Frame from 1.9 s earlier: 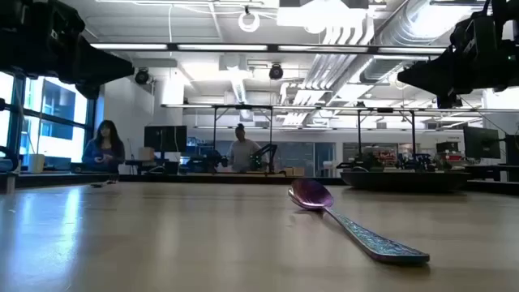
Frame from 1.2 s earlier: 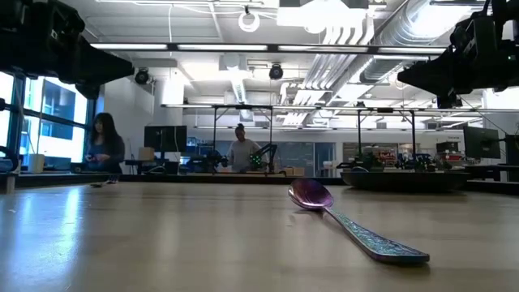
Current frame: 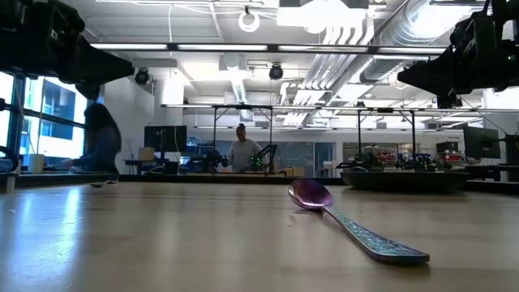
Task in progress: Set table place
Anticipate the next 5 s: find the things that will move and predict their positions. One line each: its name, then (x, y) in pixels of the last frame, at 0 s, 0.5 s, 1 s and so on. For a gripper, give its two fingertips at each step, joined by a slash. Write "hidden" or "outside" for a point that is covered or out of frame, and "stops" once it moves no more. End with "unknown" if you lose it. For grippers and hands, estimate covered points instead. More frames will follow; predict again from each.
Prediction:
robot's left gripper: (134, 70)/(132, 67) (134, 70)/(132, 67) (134, 70)/(132, 66) (134, 70)/(132, 65) (131, 67)/(129, 61) (131, 67)/(129, 61) (130, 67)/(128, 60) (131, 68)/(130, 63) (134, 64)/(134, 64) (140, 60)/(140, 60) (146, 67)/(146, 66)
robot's right gripper: (398, 77)/(398, 77) (398, 77)/(398, 77) (398, 77)/(398, 77) (398, 76)/(398, 76) (397, 76)/(397, 76) (397, 68)/(397, 68) (397, 69)/(397, 69) (397, 69)/(397, 69) (399, 57)/(399, 57) (377, 47)/(377, 47) (363, 55)/(364, 57)

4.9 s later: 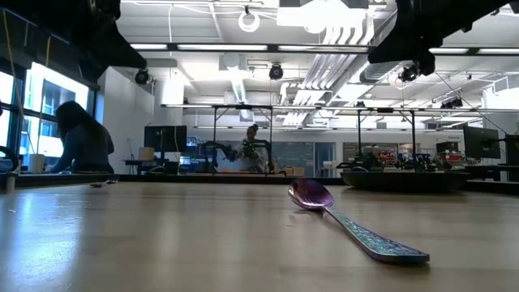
dark round plate: (405, 181) (405, 181) (405, 181) (405, 181) (405, 181) (405, 181) (400, 180) (361, 159) (299, 138) (260, 154) (269, 172)
robot's left gripper: (146, 65)/(146, 65) (149, 62)/(149, 62) (159, 53)/(159, 53) (164, 56)/(164, 56) (164, 56)/(164, 56) (164, 56)/(164, 56) (165, 56)/(165, 56) (165, 57)/(165, 56) (165, 57)/(165, 57) (166, 61)/(166, 61) (168, 64)/(168, 64)
robot's right gripper: (367, 59)/(367, 59) (362, 54)/(364, 60) (387, 106)/(391, 109) (364, 147)/(369, 148) (362, 172)/(367, 172) (361, 174)/(367, 173) (363, 182)/(364, 182) (336, 154)/(336, 154) (294, 114)/(294, 114) (299, 150)/(299, 150) (311, 171)/(311, 171)

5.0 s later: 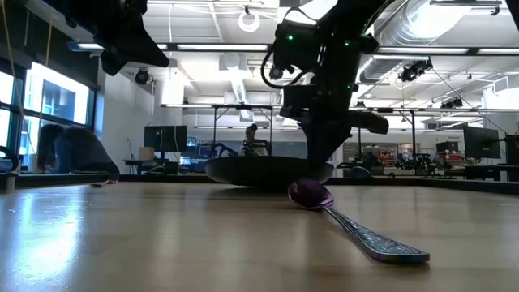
robot's left gripper: (168, 64)/(168, 64) (168, 64)/(168, 64) (168, 64)/(168, 64) (167, 64)/(167, 64) (94, 38)/(94, 38) outside outside outside outside outside outside
robot's right gripper: (311, 171)/(311, 171) (312, 181)/(310, 180) (302, 170)/(293, 165) (298, 133)/(291, 132) (289, 100)/(285, 100) (267, 31)/(266, 32) (247, 13)/(247, 13) (244, 11)/(244, 11) (242, 9)/(242, 9) stops

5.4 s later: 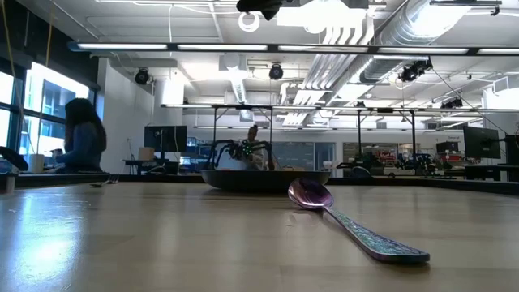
pale pink bowl: hidden hidden hidden hidden hidden hidden hidden (217, 93) (242, 121) (263, 152) (267, 161)
robot's left gripper: outside outside outside outside outside outside (46, 38)/(46, 37) (174, 76)/(174, 76) (233, 129)/(233, 129) (250, 150)/(250, 150) (249, 157)/(249, 157)
robot's right gripper: (239, 6)/(239, 6) (237, 4)/(237, 4) (237, 4)/(237, 4) (236, 2)/(236, 2) (236, 9)/(236, 9) (239, 5)/(239, 5) outside (295, 2)/(295, 2) (297, 3)/(297, 3) (297, 13)/(297, 13) (293, 9)/(293, 9)

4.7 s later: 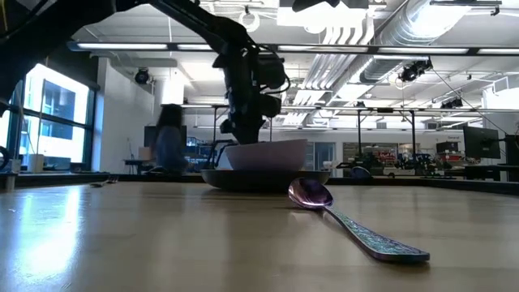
robot's left gripper: (252, 156)/(252, 156) (247, 157)/(247, 157) (249, 157)/(251, 156) (250, 148)/(253, 146) (238, 94)/(241, 93) (196, 61)/(201, 60) (139, 95)/(145, 96) (123, 144)/(131, 145) (140, 149)/(148, 150) (143, 146)/(150, 147) (118, 151)/(126, 152)

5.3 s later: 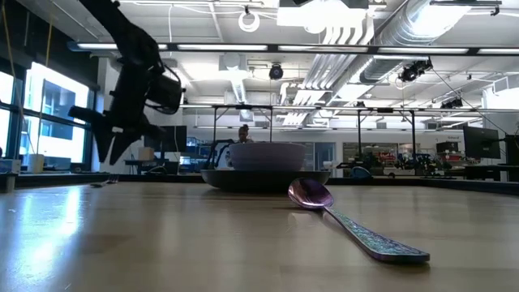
iridescent metal fork: (104, 183) (104, 183) (104, 183) (104, 183) (103, 183) (103, 183) (99, 184) (94, 186) (89, 187) (88, 191) (94, 191)
robot's left gripper: (103, 162)/(111, 164) (101, 177)/(109, 179) (96, 182)/(105, 184) (96, 183)/(105, 184) (98, 178)/(107, 179) (92, 187)/(101, 188) (96, 187)/(98, 188) (90, 188)/(90, 189) (73, 191)/(74, 191) (69, 198)/(71, 198) (78, 199)/(79, 199)

